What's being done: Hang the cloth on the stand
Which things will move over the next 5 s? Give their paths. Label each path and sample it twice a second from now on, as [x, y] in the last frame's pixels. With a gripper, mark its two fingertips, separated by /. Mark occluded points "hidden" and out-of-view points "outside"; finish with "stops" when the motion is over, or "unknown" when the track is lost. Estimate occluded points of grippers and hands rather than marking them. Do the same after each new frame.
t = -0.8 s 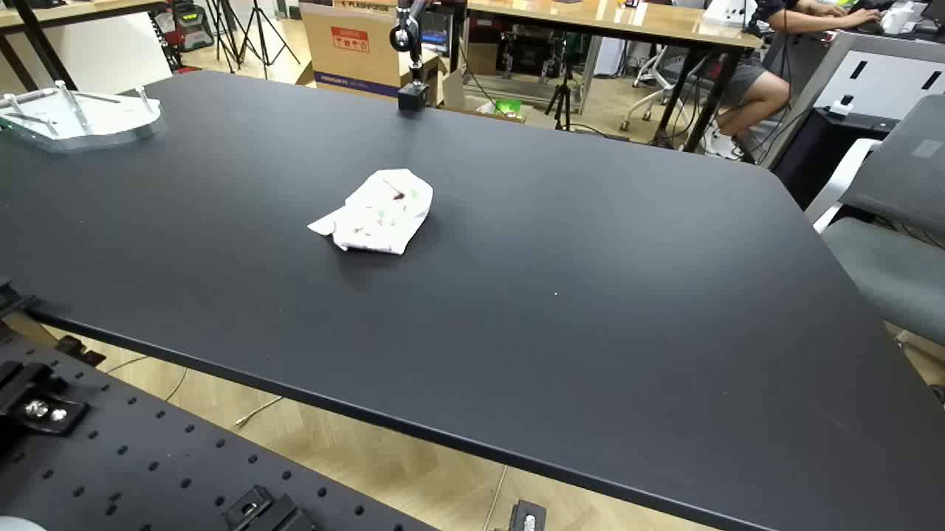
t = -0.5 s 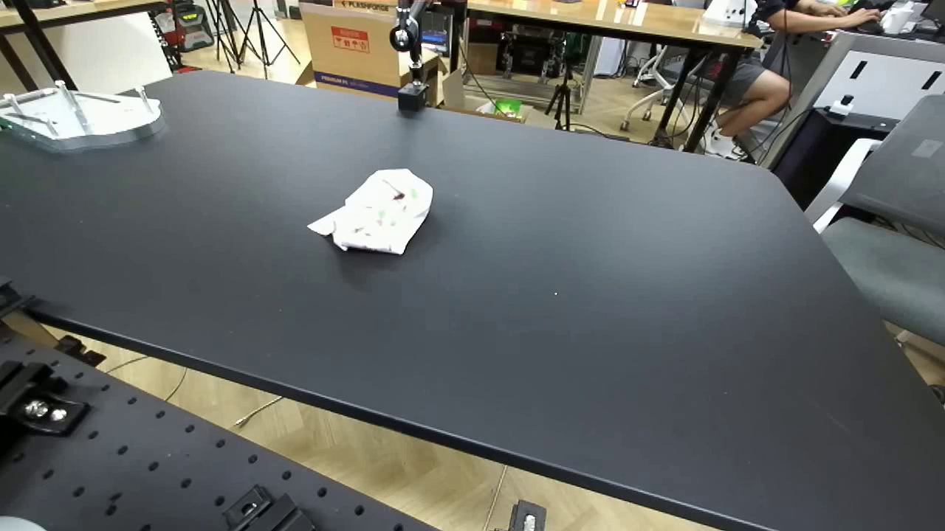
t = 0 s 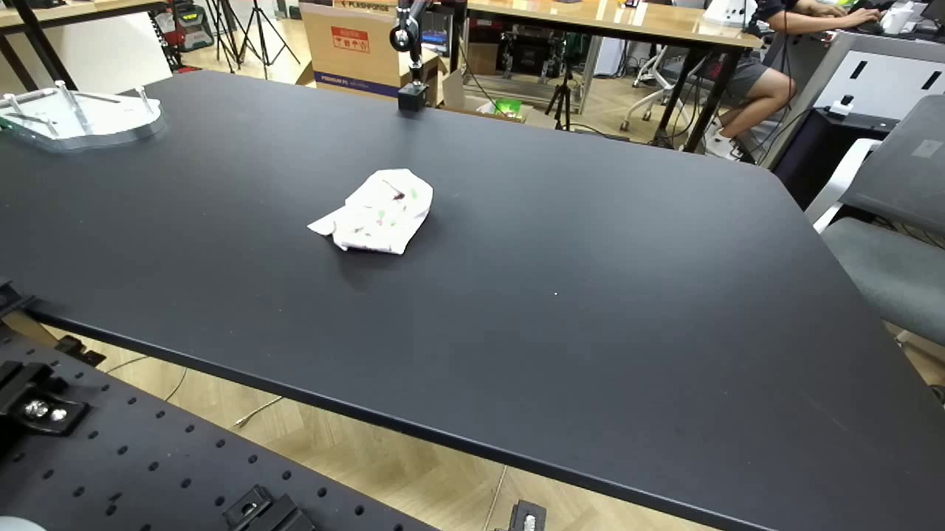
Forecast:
white patterned cloth: [381, 212] [381, 212] [381, 212] [381, 212] [381, 212] [381, 209] [391, 203] [403, 165] [422, 72] [428, 19] [427, 15]
gripper: outside outside [397, 93]/[327, 79] [406, 177]/[341, 165] [388, 232]/[329, 214] [374, 235]/[340, 221] [374, 213]/[369, 211] [407, 150]/[406, 149] [430, 10]/[429, 10] outside outside

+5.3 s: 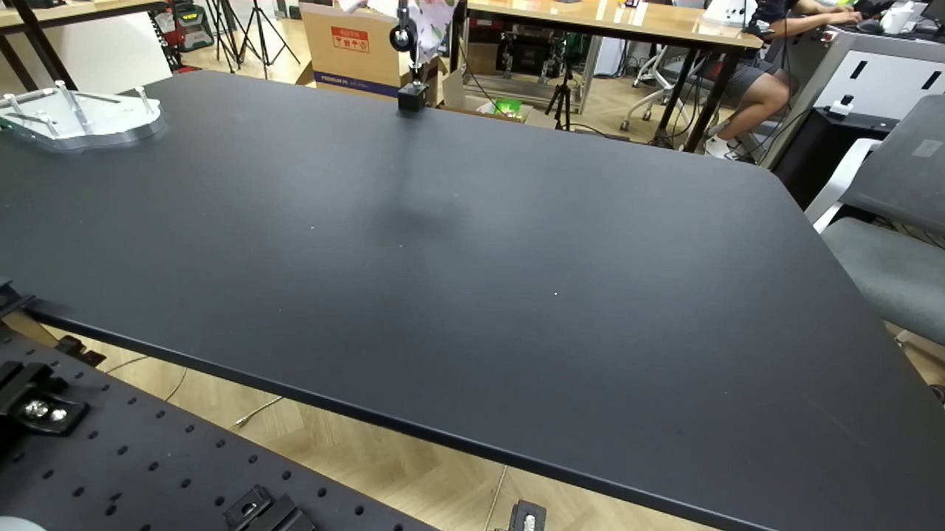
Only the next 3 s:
white patterned cloth: [430, 19] [401, 13] [384, 15] [392, 35] [405, 63] stops
gripper: outside outside outside outside [396, 9]/[395, 8] outside outside

